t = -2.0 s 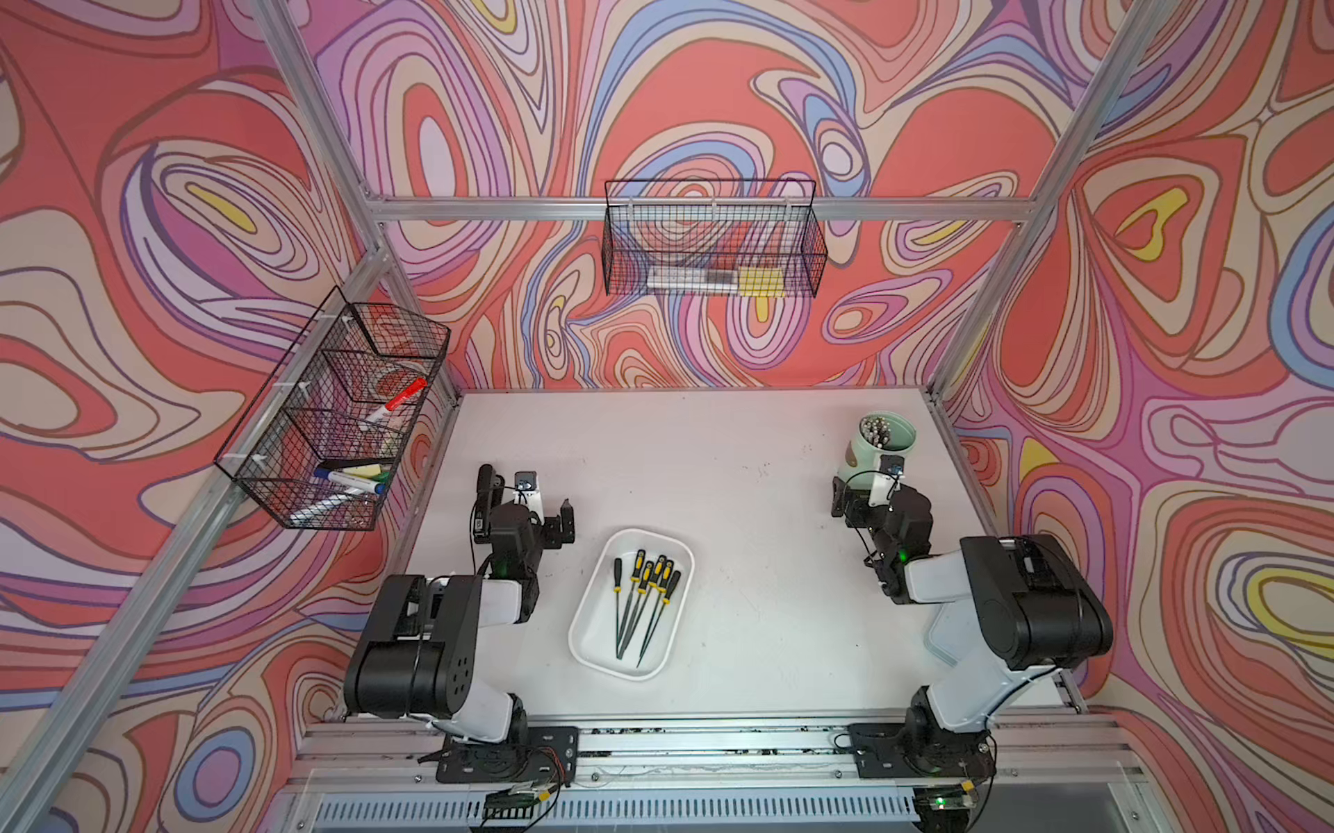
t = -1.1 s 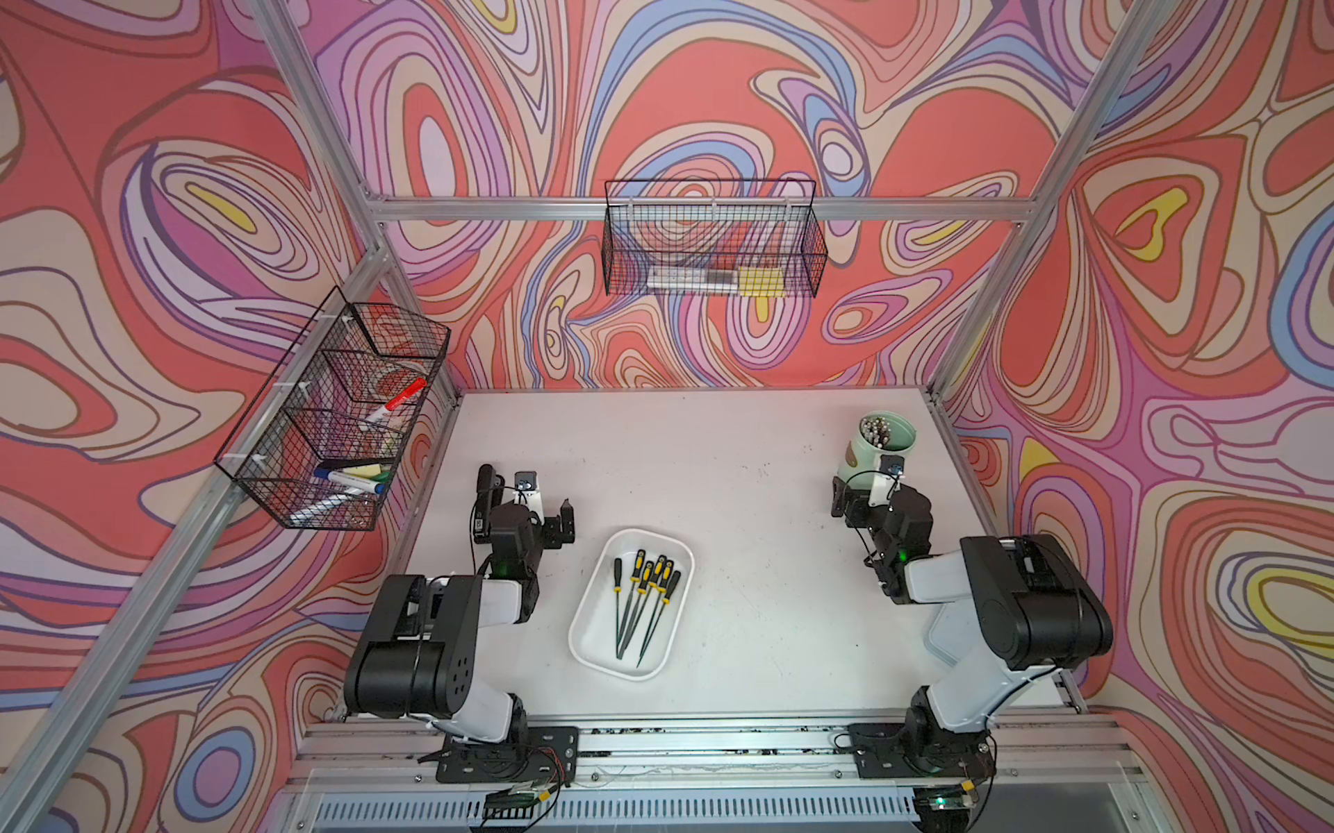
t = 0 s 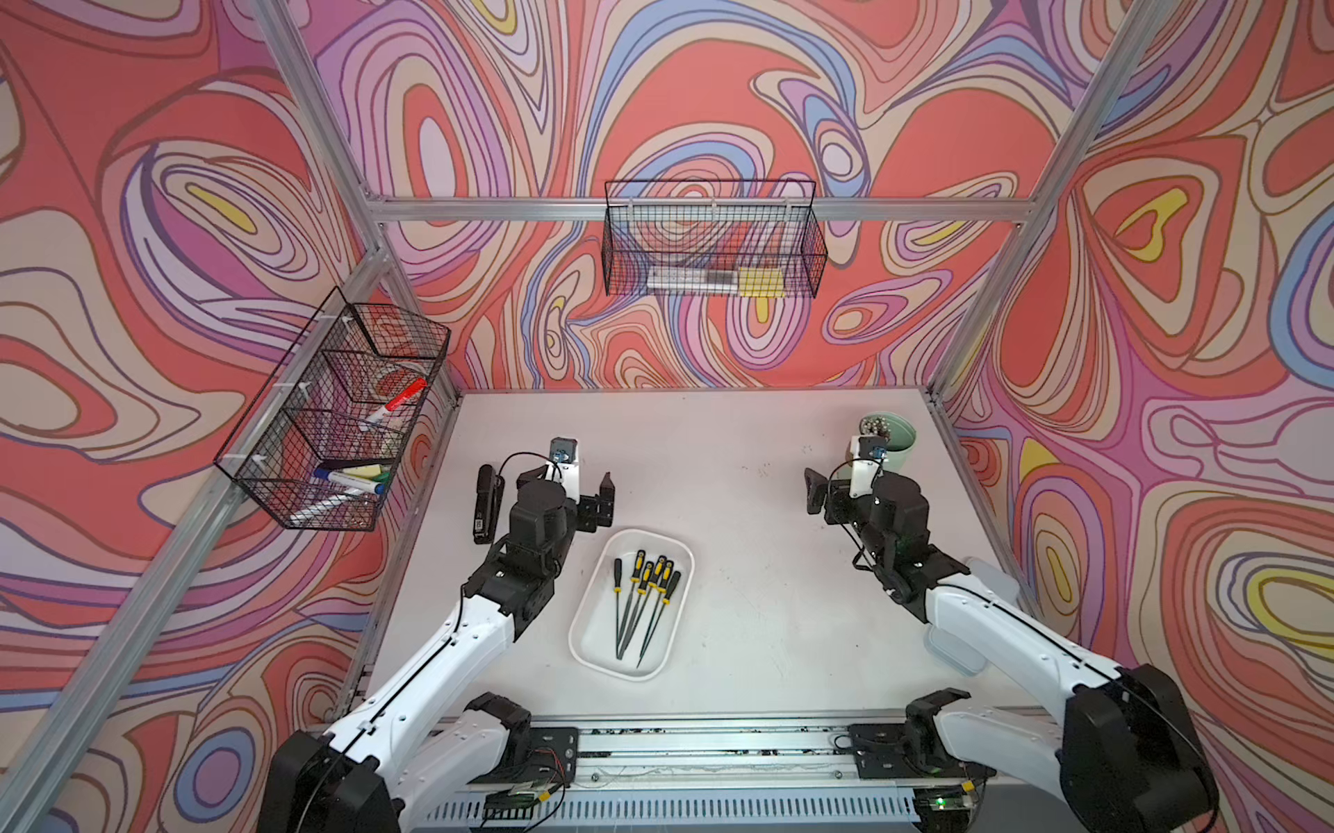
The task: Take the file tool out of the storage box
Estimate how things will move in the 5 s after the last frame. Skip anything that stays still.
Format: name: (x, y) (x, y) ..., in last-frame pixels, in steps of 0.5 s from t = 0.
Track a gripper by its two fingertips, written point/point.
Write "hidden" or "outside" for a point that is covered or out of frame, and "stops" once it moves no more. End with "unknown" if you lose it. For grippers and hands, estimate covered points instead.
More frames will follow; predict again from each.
robot's left gripper: (551, 466)/(608, 475) (607, 500)/(660, 516) (616, 526)/(668, 540) (611, 532)/(660, 544) (606, 539)/(643, 547) (607, 541)/(636, 547) (617, 537)/(639, 541) (612, 558)/(632, 559) (612, 570)/(628, 572) stops
robot's right gripper: (808, 471)/(861, 469) (791, 481)/(844, 477) (787, 496)/(838, 491) (787, 499)/(838, 494) (783, 506)/(833, 500) stops

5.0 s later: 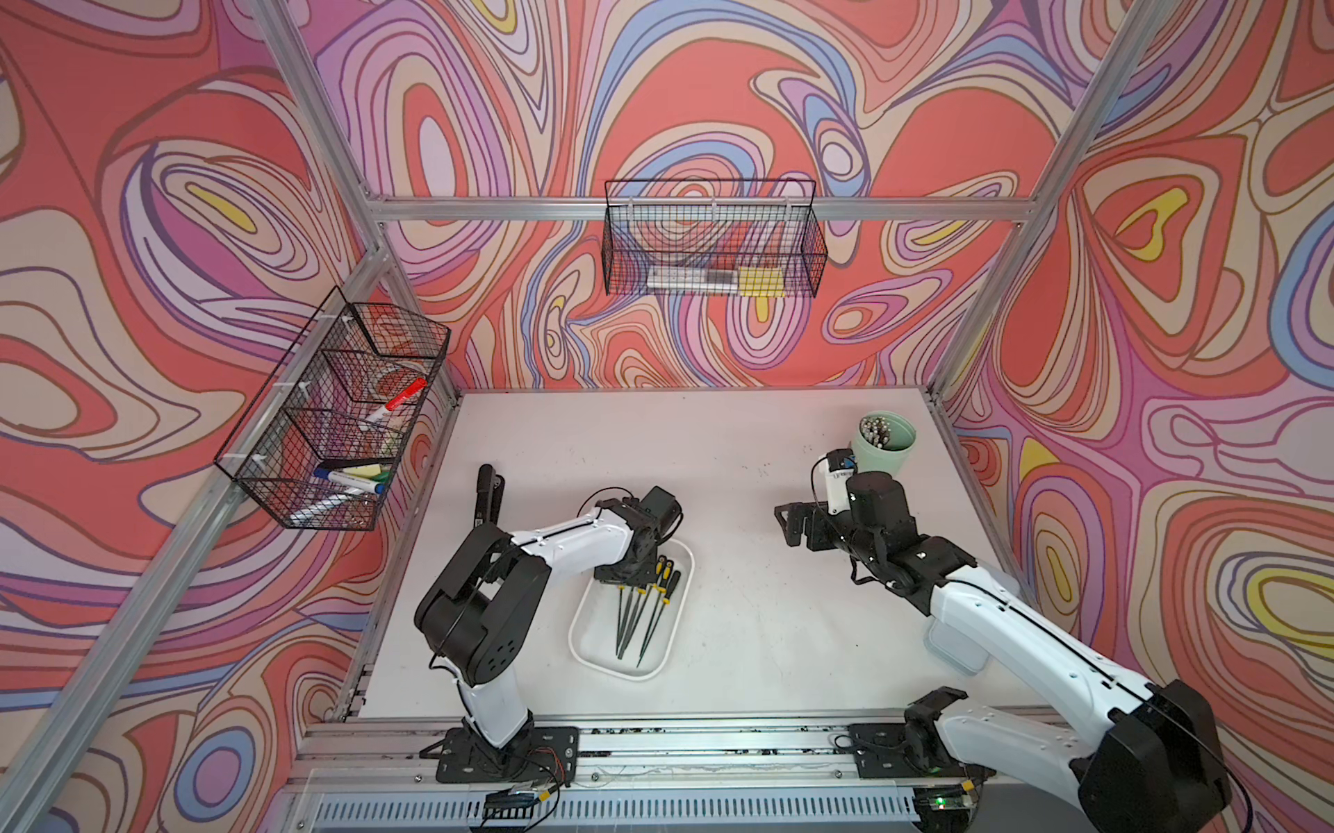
file with black and yellow handle: (621, 596) (636, 566) (692, 533) (715, 497) (721, 488) (721, 487) (720, 486) (726, 489) (758, 507) (790, 526) (804, 541)
robot's left gripper: (619, 575)/(628, 575) (641, 531)/(650, 531) (690, 499)/(697, 499) (710, 460)/(713, 458) (719, 456)/(721, 455) (722, 455)/(723, 454) (722, 454)/(724, 453) (718, 455)/(723, 451) (681, 454)/(708, 448) (624, 500)/(671, 498) (605, 528)/(655, 527)
robot's right gripper: (778, 511)/(827, 507) (763, 518)/(799, 512) (733, 530)/(744, 527) (734, 536)/(734, 535) (731, 528)/(729, 528) (727, 529)/(726, 529) (723, 528)/(723, 528) (721, 523)/(721, 523) (747, 503)/(749, 503) (806, 550)/(809, 549) (810, 571)/(813, 571)

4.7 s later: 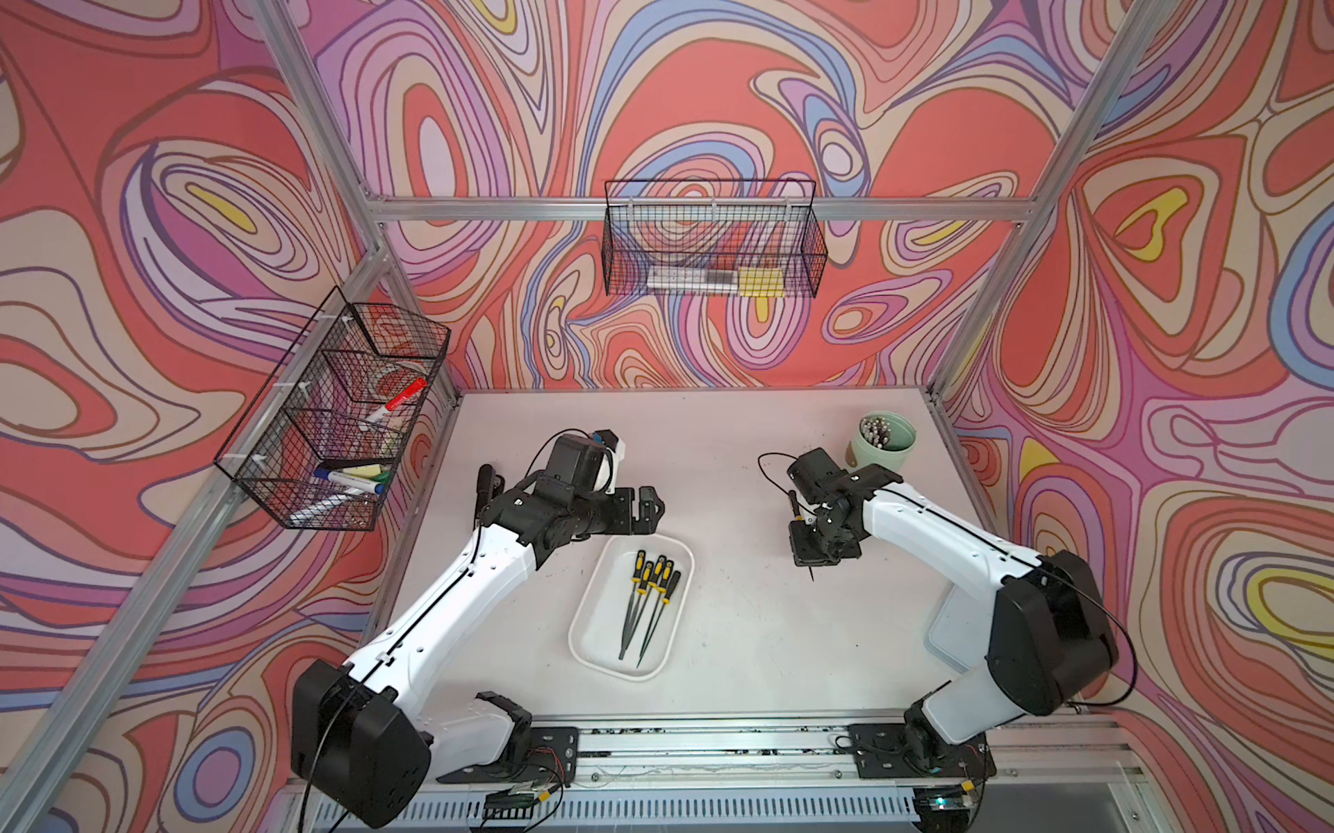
file with black and yellow handle: (803, 533) (805, 546) (808, 560) stops
file with black and yellow handle: (634, 587) (634, 587) (634, 587) (634, 587) (634, 587) (634, 587) (637, 584) (643, 562) (650, 535) (663, 535) (665, 535)
robot's left gripper: (613, 509)/(663, 508) (604, 528)/(654, 527) (601, 537)/(649, 536) (614, 547)/(651, 550) (626, 552)/(646, 554) (633, 555)/(651, 556) (637, 557)/(647, 557) (641, 518)/(651, 517) (641, 501)/(650, 498) (652, 502)/(661, 498) (655, 500)/(663, 496)
robot's right gripper: (808, 560)/(811, 560) (810, 580)/(813, 580) (809, 582)/(815, 582) (794, 542)/(814, 541) (777, 527)/(800, 527) (776, 534)/(798, 534) (772, 534)/(795, 533) (743, 538)/(762, 535) (695, 553)/(708, 550) (673, 562)/(684, 560) (670, 560)/(673, 560)

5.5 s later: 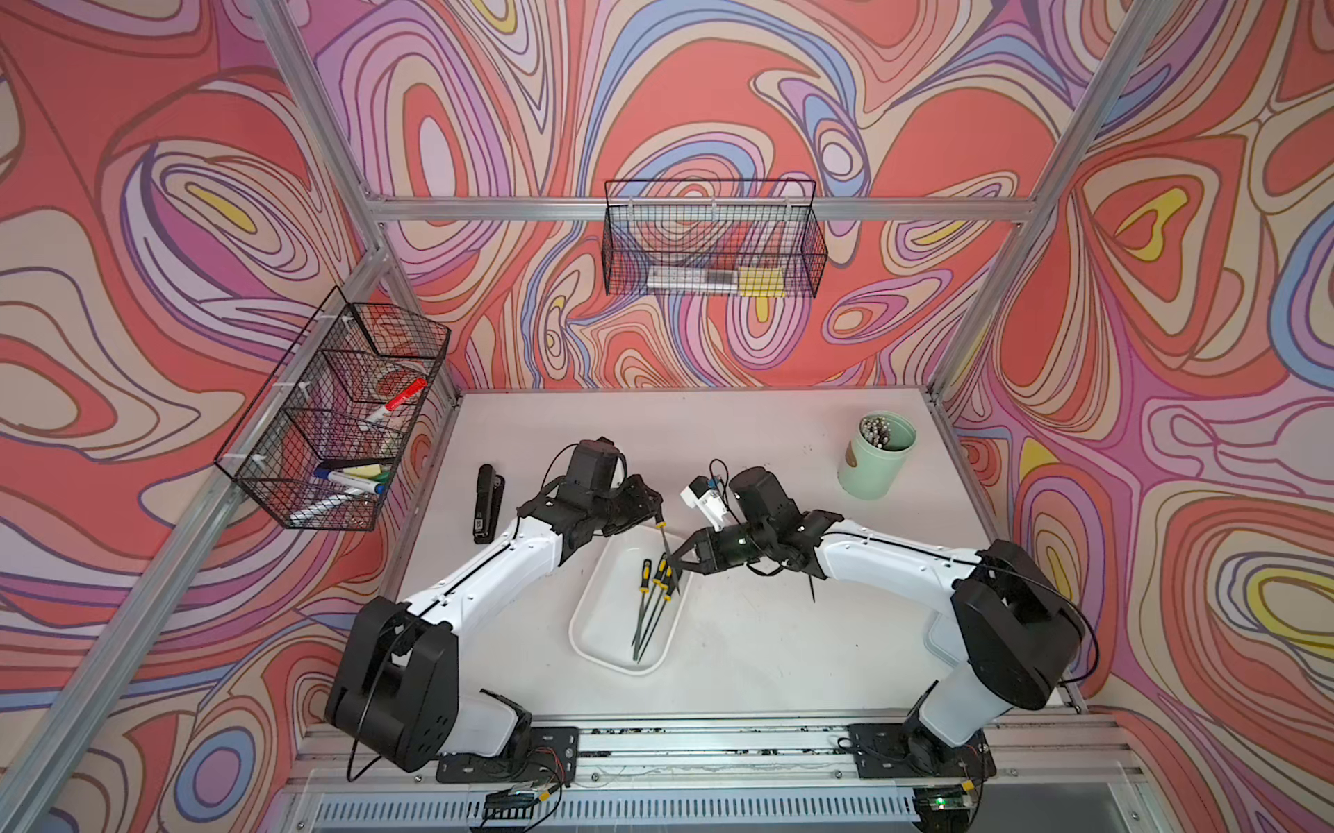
file with black and yellow handle: (665, 535) (663, 533) (667, 554) (663, 571) (663, 571) (663, 571) (663, 570) (660, 570) (654, 569) (657, 539) (672, 501)
robot's left gripper: (654, 503)/(661, 499) (652, 502)/(665, 494) (631, 509)/(673, 489) (626, 514)/(665, 499) (628, 564)/(652, 545) (636, 575)/(651, 551) (640, 576)/(650, 558) (644, 572)/(651, 560) (645, 566)/(649, 560) (645, 543)/(649, 538) (663, 483)/(667, 481)
robot's right gripper: (670, 563)/(672, 562) (670, 561)/(672, 560) (692, 554)/(694, 553) (709, 552)/(711, 551) (703, 549)/(715, 544) (703, 550)/(715, 544) (705, 554)/(717, 548) (707, 557)/(719, 551) (707, 560)/(719, 554) (701, 558)/(711, 552) (712, 512)/(720, 509)

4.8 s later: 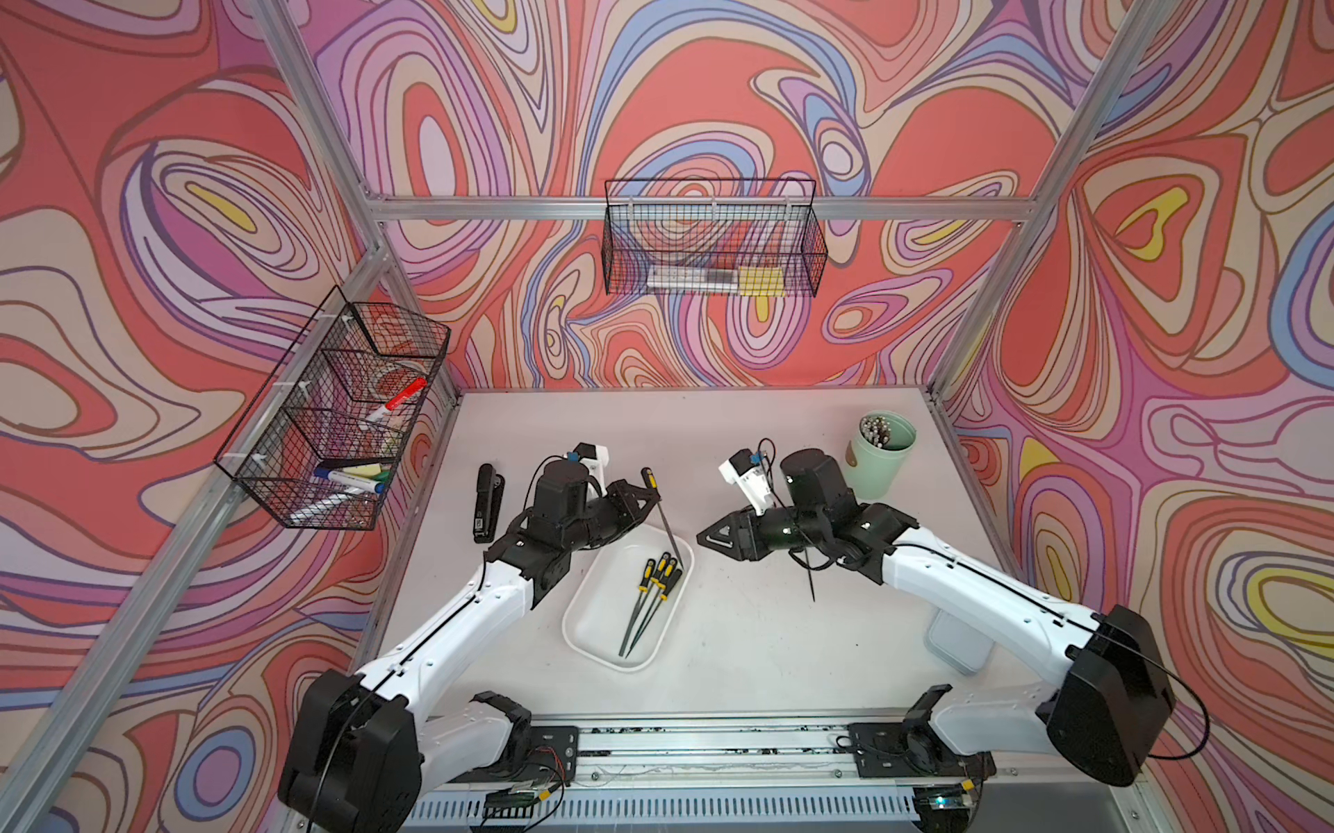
file with black and yellow handle: (661, 512) (684, 488) (691, 475) (694, 470) (694, 469) (711, 464) (775, 491) (784, 538) (786, 554) (788, 564) (788, 569)
robot's left gripper: (654, 500)/(658, 497) (683, 466)/(686, 465) (690, 451)/(691, 451) (690, 449)/(691, 448) (691, 448)/(692, 448) (678, 453)/(697, 448) (634, 483)/(674, 476) (618, 509)/(662, 501) (612, 514)/(657, 505) (607, 523)/(654, 515) (613, 532)/(662, 526)
robot's right gripper: (699, 540)/(710, 535) (706, 507)/(709, 506) (706, 512)/(704, 511) (703, 505)/(700, 505) (697, 507)/(696, 507) (710, 501)/(711, 501) (777, 525)/(780, 525) (788, 564)/(791, 564) (786, 573)/(789, 573) (786, 581)/(789, 581) (784, 584)/(792, 584)

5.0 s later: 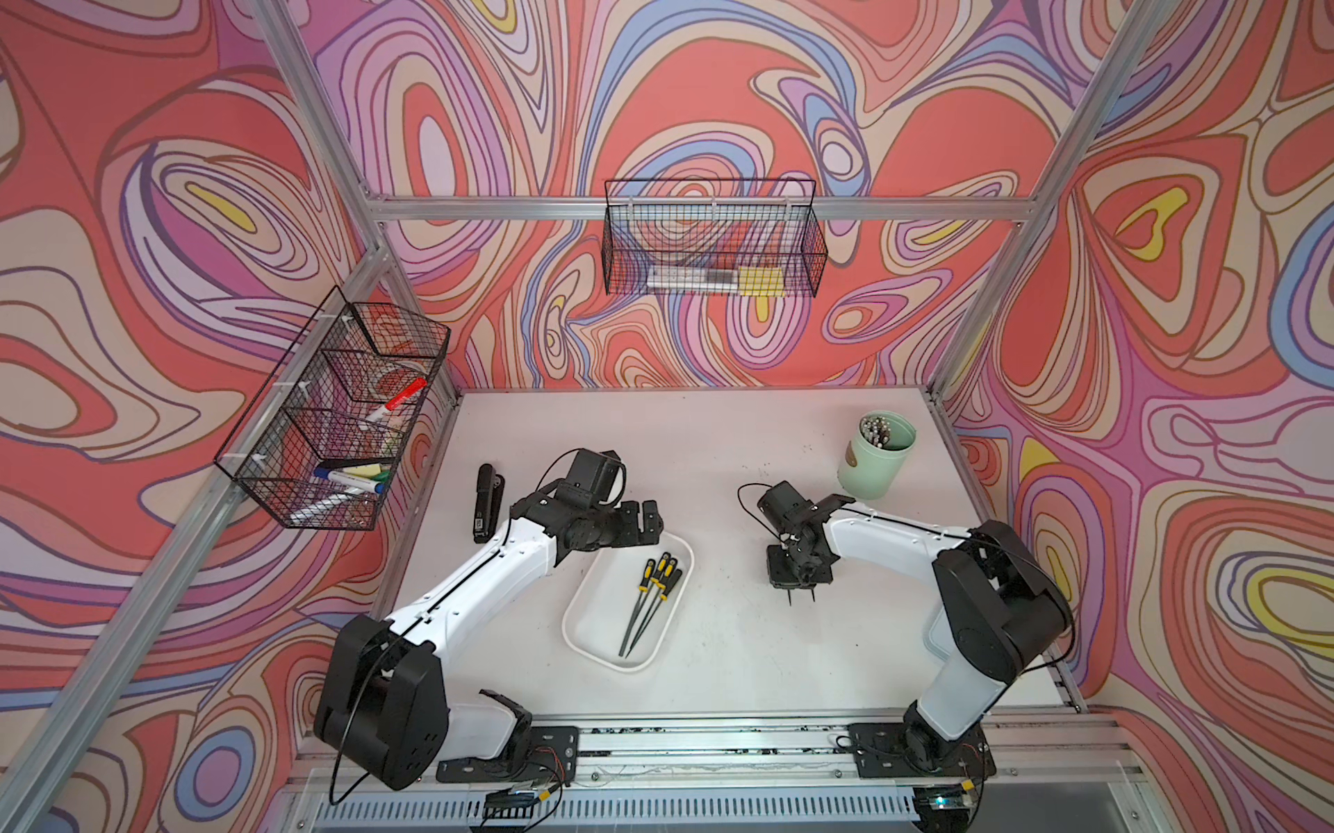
file with black and yellow handle: (638, 600) (638, 600) (638, 600) (638, 600) (638, 600) (638, 600) (638, 600) (648, 580) (665, 533) (661, 525) (652, 535)
robot's left gripper: (613, 532)/(662, 526) (611, 534)/(657, 529) (625, 541)/(667, 540) (635, 549)/(665, 552) (636, 563)/(660, 567) (638, 568)/(656, 570) (641, 571)/(652, 573) (650, 551)/(659, 552) (658, 496)/(665, 493) (650, 489)/(658, 485) (641, 498)/(649, 494)
robot's right gripper: (784, 584)/(792, 584) (784, 578)/(792, 578) (769, 560)/(787, 559) (751, 543)/(770, 541) (750, 543)/(768, 541) (750, 543)/(764, 542) (748, 544)/(762, 542) (735, 546)/(748, 545) (709, 545)/(717, 545) (693, 533)/(704, 531) (677, 546)/(690, 543)

